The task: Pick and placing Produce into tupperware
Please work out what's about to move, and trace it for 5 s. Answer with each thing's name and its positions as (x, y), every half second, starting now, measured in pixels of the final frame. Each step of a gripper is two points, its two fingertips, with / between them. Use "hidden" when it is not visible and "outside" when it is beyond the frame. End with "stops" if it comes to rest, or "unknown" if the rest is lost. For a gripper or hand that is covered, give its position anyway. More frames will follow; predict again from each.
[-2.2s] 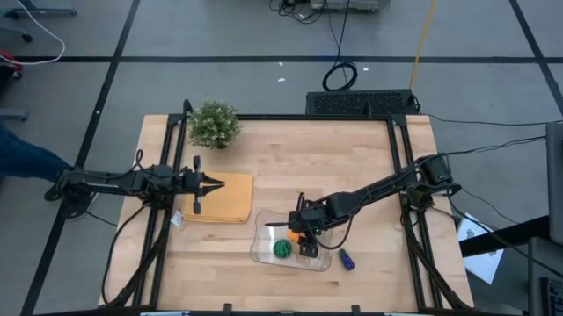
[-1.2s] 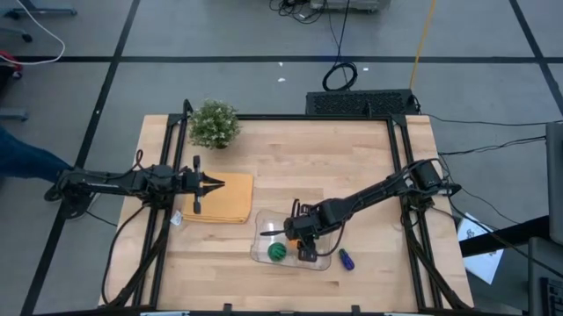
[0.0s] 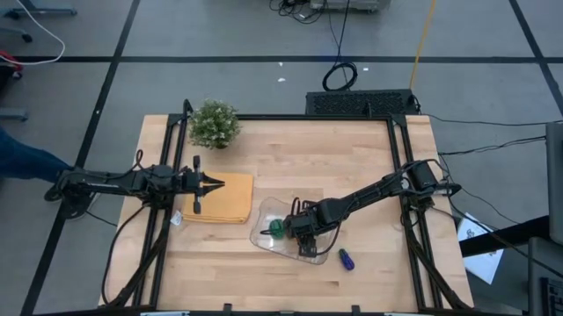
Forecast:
green toy watermelon: (278, 228) (276, 228) (275, 228) (280, 227) (282, 222) (282, 217) (281, 213) (281, 218) (281, 223) stops
robot's right gripper: (300, 239)/(301, 228) (300, 241)/(301, 229) (294, 241)/(296, 230) (300, 236)/(302, 224) (301, 235)/(304, 224) (302, 237)/(304, 225) (301, 237)/(304, 224) (299, 234)/(302, 220) (294, 228)/(295, 220) (291, 218)/(291, 218) (293, 217)/(293, 217)

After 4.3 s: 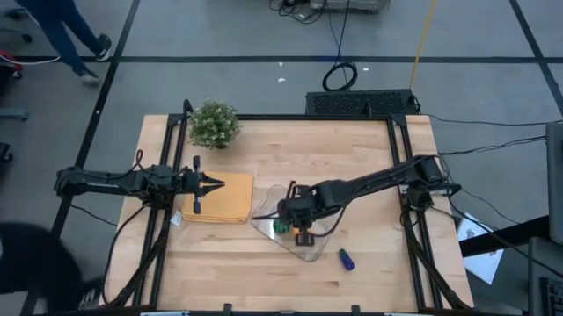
robot's right gripper: (293, 221)/(293, 221) (290, 218)/(290, 218) (299, 208)/(299, 208) (318, 193)/(318, 193) (331, 192)/(331, 192) (339, 192)/(339, 192) (345, 195)/(345, 195) (345, 196)/(345, 196) (346, 201)/(346, 201) (338, 210)/(338, 210) (335, 205)/(335, 205)

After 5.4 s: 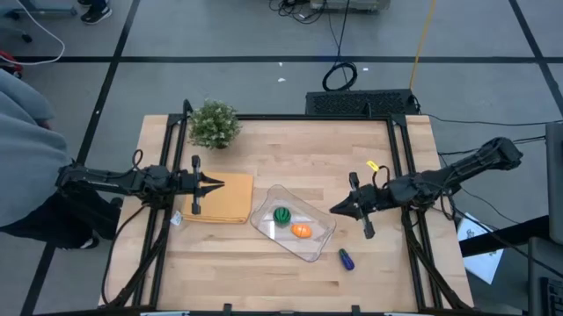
robot's right gripper: (331, 210)/(331, 210) (328, 215)/(327, 207) (330, 226)/(329, 217) (335, 233)/(335, 224) (337, 235)/(339, 227) (349, 249)/(355, 241) (347, 255)/(356, 243) (343, 258)/(353, 246) (342, 263)/(352, 250) (340, 266)/(350, 254) (339, 267)/(349, 255)

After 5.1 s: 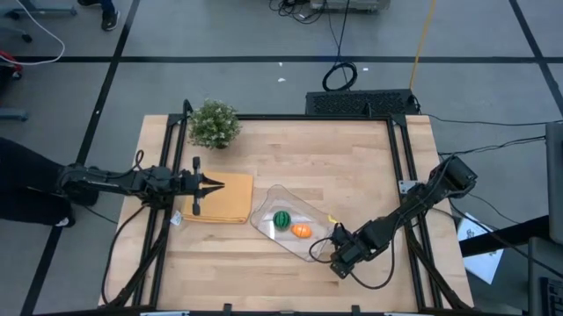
robot's right gripper: (340, 266)/(350, 254) (342, 265)/(351, 255) (345, 263)/(350, 257) (342, 262)/(347, 256) (338, 254)/(342, 248) (333, 249)/(337, 243) (333, 249)/(336, 243) (335, 251)/(337, 244) (341, 259)/(339, 250) (339, 259)/(336, 250) (336, 261)/(333, 252)

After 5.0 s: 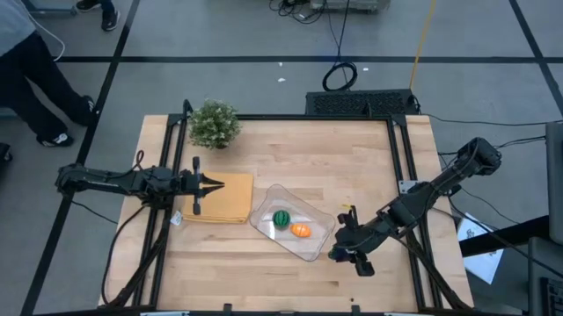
purple toy eggplant: (340, 255) (339, 255) (341, 244) (343, 233) (353, 221) (367, 210) (382, 198) (375, 188) (369, 180) (362, 185) (361, 178)
robot's right gripper: (336, 261)/(333, 252) (337, 261)/(332, 251) (336, 250)/(332, 240) (336, 244)/(332, 233) (352, 215)/(349, 204) (359, 198)/(358, 186) (380, 203)/(376, 192) (369, 184)/(368, 174) (365, 184)/(364, 174) (359, 190)/(357, 180) (357, 181)/(357, 172)

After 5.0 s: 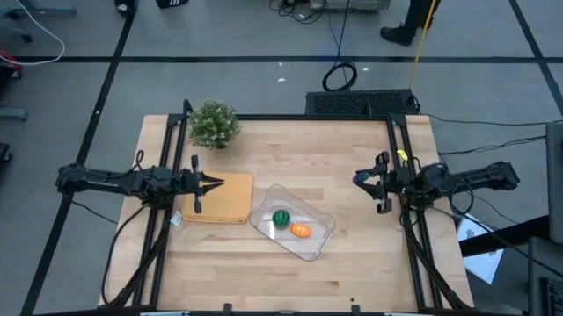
purple toy eggplant: (361, 178) (355, 183) (354, 185) (350, 184) (330, 190) (314, 202) (303, 217) (298, 226) (297, 232) (297, 236) (298, 237)
robot's right gripper: (357, 181)/(357, 172) (351, 187)/(351, 178) (351, 189)/(350, 180) (347, 188)/(346, 179) (326, 193)/(326, 184) (310, 206)/(309, 198) (300, 222)/(300, 214) (297, 233)/(298, 226) (294, 244)/(294, 237) (295, 241)/(295, 234) (300, 241)/(297, 233)

